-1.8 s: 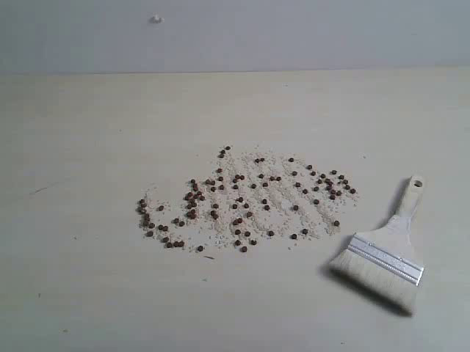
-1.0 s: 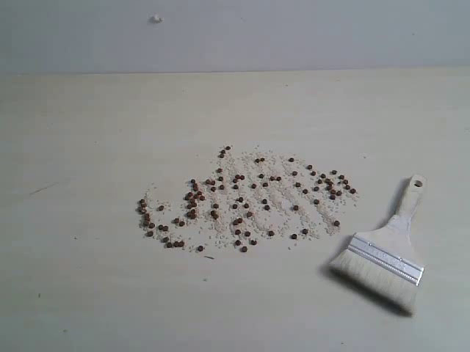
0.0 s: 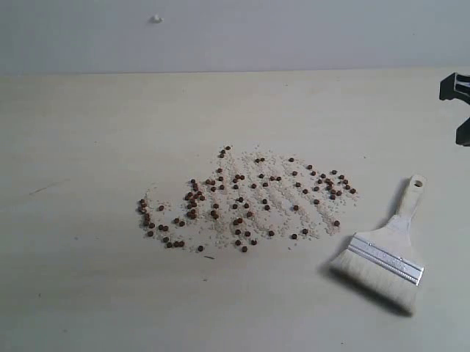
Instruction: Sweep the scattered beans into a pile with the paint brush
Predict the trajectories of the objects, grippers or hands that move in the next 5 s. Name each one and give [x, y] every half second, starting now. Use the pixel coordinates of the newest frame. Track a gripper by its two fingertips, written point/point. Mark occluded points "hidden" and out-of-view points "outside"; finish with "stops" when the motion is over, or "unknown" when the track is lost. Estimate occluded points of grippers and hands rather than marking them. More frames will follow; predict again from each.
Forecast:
robot's right gripper: [460, 137]/[460, 137] outside [395, 189]/[439, 206] [388, 178]/[432, 207] [389, 193]/[436, 223] [389, 180]/[434, 209] [377, 152]/[410, 189] [357, 181]/[392, 216] [368, 178]/[407, 211] [381, 186]/[423, 218] [382, 188]/[425, 221]

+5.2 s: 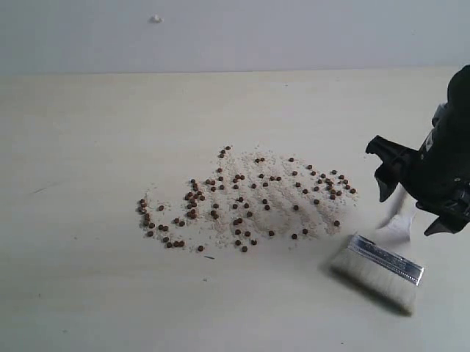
white paint brush: [386, 249] [386, 249] [386, 249] [386, 249] [386, 249] [385, 249] [385, 248] [388, 247] [402, 247] [416, 243] [423, 227]
robot's right gripper: [384, 197]/[428, 230] [381, 205]/[424, 235] [380, 214]/[424, 244] [380, 214]/[424, 243] [381, 215]/[425, 242] [390, 221]/[415, 235] [389, 219]/[413, 233] [389, 219]/[413, 233] [396, 216]/[422, 225] [399, 211]/[426, 216] [402, 212]/[428, 209]

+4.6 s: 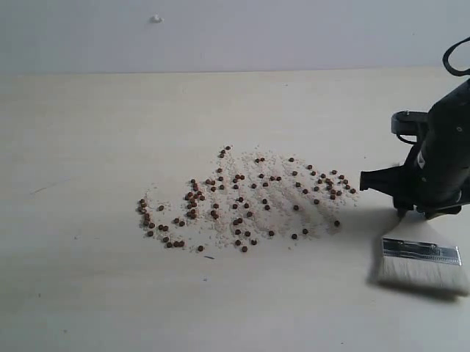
white paint brush: [419, 242] [425, 224] [431, 205] [404, 158] [351, 120] [296, 116] [250, 109] [243, 99] [236, 91] [230, 91] [223, 92]
robot's left gripper: outside outside outside outside outside outside outside outside [53, 88]/[53, 88] [136, 100]/[136, 100] [140, 136]/[143, 147]
robot's right gripper: [399, 211]/[425, 214] [403, 210]/[429, 205] [416, 200]/[439, 190] [391, 125]/[416, 116] [346, 87]/[369, 89] [286, 93]/[310, 93] [232, 82]/[255, 81] [228, 75]/[252, 73] [226, 70]/[249, 68] [206, 67]/[229, 66] [200, 80]/[222, 79]

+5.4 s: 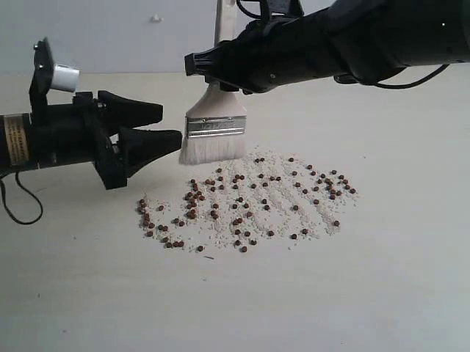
white paint brush: [217, 93] [219, 83] [219, 81] [217, 81] [217, 82] [217, 82] [212, 83] [207, 83] [206, 79] [206, 84] [178, 105]
robot's left gripper: [167, 111]/[185, 139] [183, 122]/[203, 139] [207, 104]/[229, 119] [211, 104]/[234, 120] [218, 107]/[224, 110] [218, 107]/[224, 110] [220, 105]/[225, 109] [205, 103]/[211, 106] [206, 98]/[212, 101] [206, 100]/[211, 103] [176, 122]/[177, 125]
robot's right gripper: [203, 76]/[226, 76] [206, 67]/[228, 67] [204, 63]/[227, 63] [203, 65]/[226, 64] [203, 66]/[225, 65] [203, 66]/[225, 65] [193, 58]/[236, 57] [248, 12]/[296, 13] [370, 34]/[417, 18] [438, 23]/outside outside

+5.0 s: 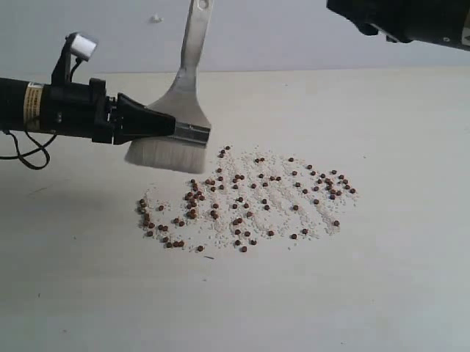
white paint brush: [178, 105] [180, 111] [181, 118] [186, 122] [187, 124] [188, 122] [188, 119] [187, 118] [189, 116] [199, 113] [253, 75]
robot's left gripper: [176, 122]/[177, 125] [178, 139]/[179, 142] [178, 138]/[179, 140] [186, 144]/[187, 147] [186, 144]/[187, 147] [186, 142]/[187, 145] [186, 139]/[188, 142] [186, 138]/[188, 141] [186, 139]/[188, 142] [180, 123]/[189, 132] [165, 99]/[166, 100]
robot's right gripper: outside [266, 60]/[276, 63] [210, 68]/[223, 62] [174, 63]/[186, 58] [168, 67]/[180, 63] [190, 59]/[201, 59] [184, 48]/[196, 47] [176, 52]/[182, 50] [175, 52]/[180, 50] [178, 54]/[180, 53] [215, 6]/[218, 6]

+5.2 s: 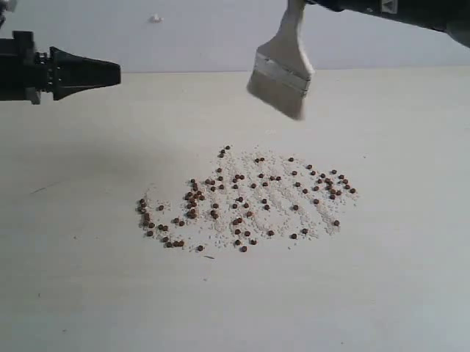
white paint brush: [286, 51] [287, 78] [288, 105] [243, 117] [167, 120] [123, 158] [137, 194] [178, 176] hidden hidden [231, 188]
brown beans and white grains: [248, 199] [248, 199] [248, 199] [248, 199] [248, 199] [248, 199] [248, 199] [263, 197] [267, 197] [269, 196] [272, 196]
robot's left gripper: [122, 72]/[122, 72] outside outside stops
robot's right gripper: outside outside/[421, 0] [357, 16]/[364, 19] [237, 38]/[244, 39] [166, 37]/[175, 38] [116, 83]/[126, 83] [134, 123]/[143, 123] [187, 117]/[195, 117] [185, 69]/[194, 69] [167, 116]/[175, 116] [206, 137]/[212, 137]

